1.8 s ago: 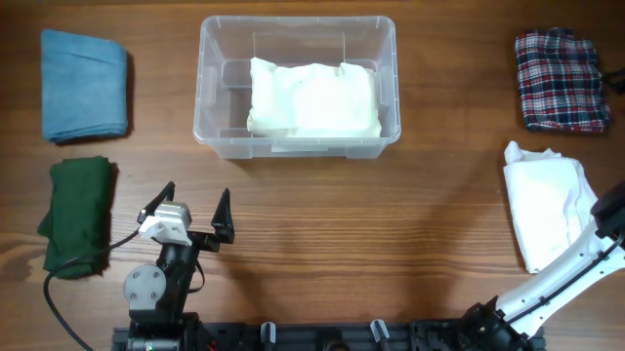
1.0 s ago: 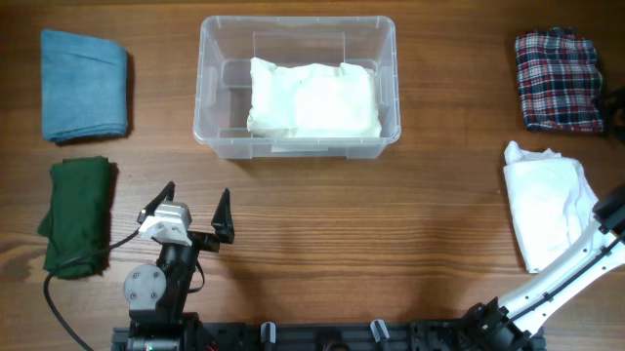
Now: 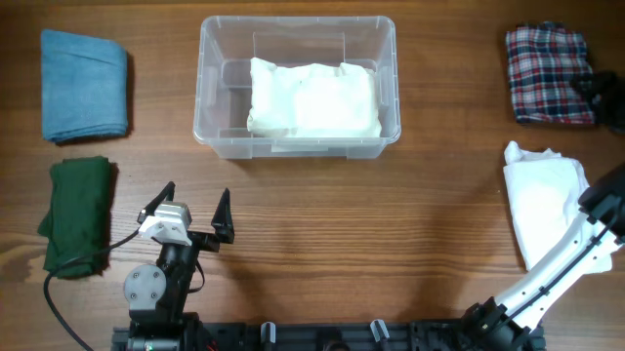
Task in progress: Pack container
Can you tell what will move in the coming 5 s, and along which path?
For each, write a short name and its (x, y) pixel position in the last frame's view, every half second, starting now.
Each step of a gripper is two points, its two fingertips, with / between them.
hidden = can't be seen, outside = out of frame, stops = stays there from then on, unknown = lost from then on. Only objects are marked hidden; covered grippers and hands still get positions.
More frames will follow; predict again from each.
plaid folded cloth: (550, 74) (531, 65) (526, 66) (521, 52) (481, 48) (432, 47) (314, 66) (302, 77) (291, 83) stops
robot's right gripper: (571, 83)/(586, 101) (557, 91)/(559, 94) (551, 93)/(553, 96) (548, 32)/(553, 35) (501, 16)/(508, 16) (440, 19)/(446, 13) (342, 51)/(346, 44) (309, 66)/(312, 59) (300, 71)/(303, 64) (290, 76)/(292, 69) (298, 72)/(300, 65)

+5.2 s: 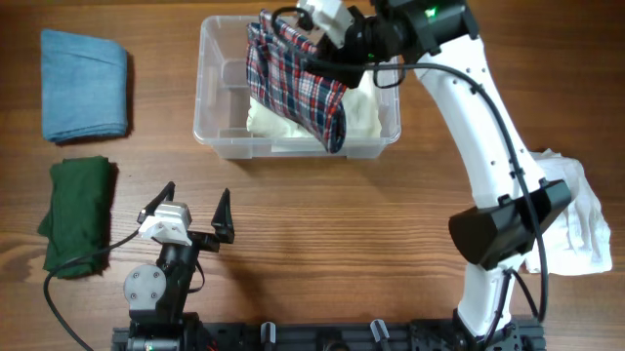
plaid folded cloth: (295, 81) (306, 83) (316, 85) (327, 87) (327, 87) (327, 88) (327, 89) (329, 89) (328, 89) (329, 90) (329, 95)
cream folded cloth: (313, 100) (313, 101) (313, 102) (313, 103) (313, 103) (313, 103) (313, 103) (313, 103) (313, 103) (314, 108) (316, 116)
robot's right gripper: (311, 65)/(314, 58) (332, 67)/(335, 62) (355, 56)/(359, 51) (346, 61)/(373, 26) (310, 56)/(317, 45) (275, 83)/(295, 59) (289, 98)/(308, 73) (292, 107)/(310, 80) (300, 104)/(307, 94) (305, 102)/(306, 100) (306, 112)/(307, 111)

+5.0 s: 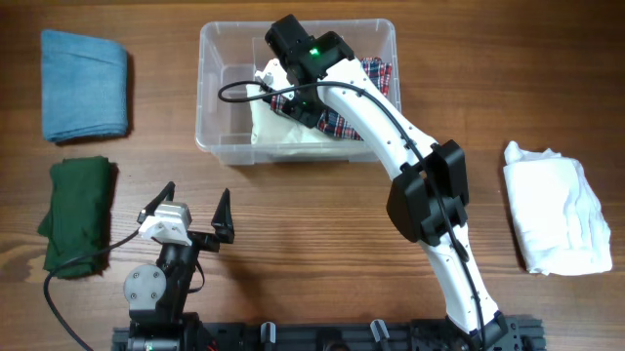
robot's right gripper: (306, 112)/(307, 111) (298, 120)/(307, 104) (287, 90)/(289, 87) (297, 112)/(298, 111) (289, 130)/(305, 101) (281, 82)/(283, 80) (288, 104)/(288, 103) (291, 121)/(291, 120) (286, 120)/(298, 104) (362, 44)/(396, 22) (464, 43)/(506, 49)

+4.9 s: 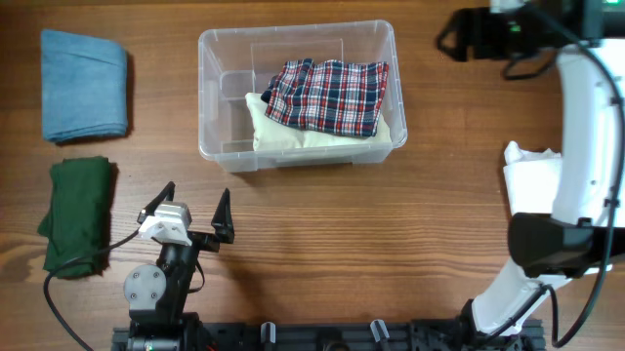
white folded garment: (556, 211) (556, 211) (556, 211) (556, 211) (556, 211) (556, 211) (556, 211) (556, 211) (553, 202) (545, 181) (540, 166)
robot's right gripper: (441, 43)/(483, 43) (544, 49)/(589, 69) outside (598, 205)/(609, 254) (583, 239)/(583, 286) (555, 247)/(555, 291) (548, 248)/(549, 290) (557, 239)/(556, 279) (567, 223)/(564, 259) (546, 198)/(547, 227) (539, 204)/(540, 217)

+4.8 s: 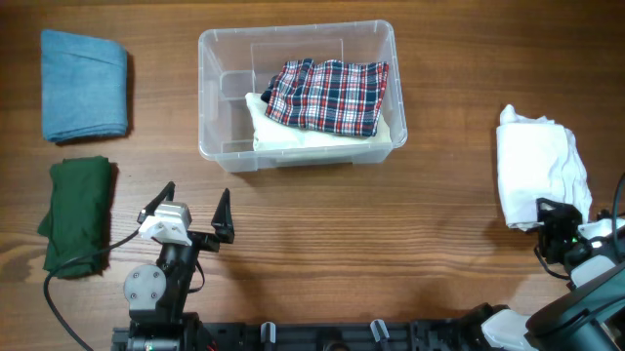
white folded garment: (541, 170) (539, 161) (536, 152) (529, 138) (515, 108) (468, 75) (380, 74) (292, 72) (281, 68) (290, 62) (283, 66)
robot's right gripper: (539, 202)/(540, 220) (540, 204)/(540, 206) (546, 187)/(546, 187) (554, 142)/(555, 142) (546, 97)/(546, 97) (468, 38)/(469, 38) (335, 31)/(336, 30) (278, 65)/(279, 64) (299, 68)/(299, 67) (300, 51)/(300, 50) (297, 57)/(297, 56)

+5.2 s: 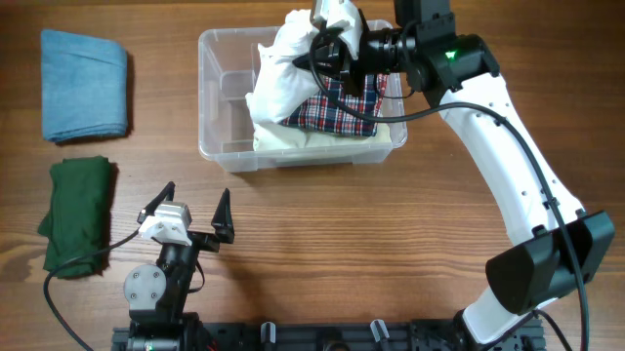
white folded garment: (284, 68) (281, 75) (301, 88) (320, 100) (327, 102) (334, 104) stops
robot's right gripper: (297, 60)/(297, 59) (295, 69)/(295, 68) (333, 67)/(334, 67) (361, 74)/(362, 73) (377, 96)/(392, 88) (366, 89)/(393, 78) (368, 67)/(388, 59) (370, 68)/(370, 68) (367, 89)/(367, 89) (364, 71)/(378, 66) (318, 78)/(335, 68)

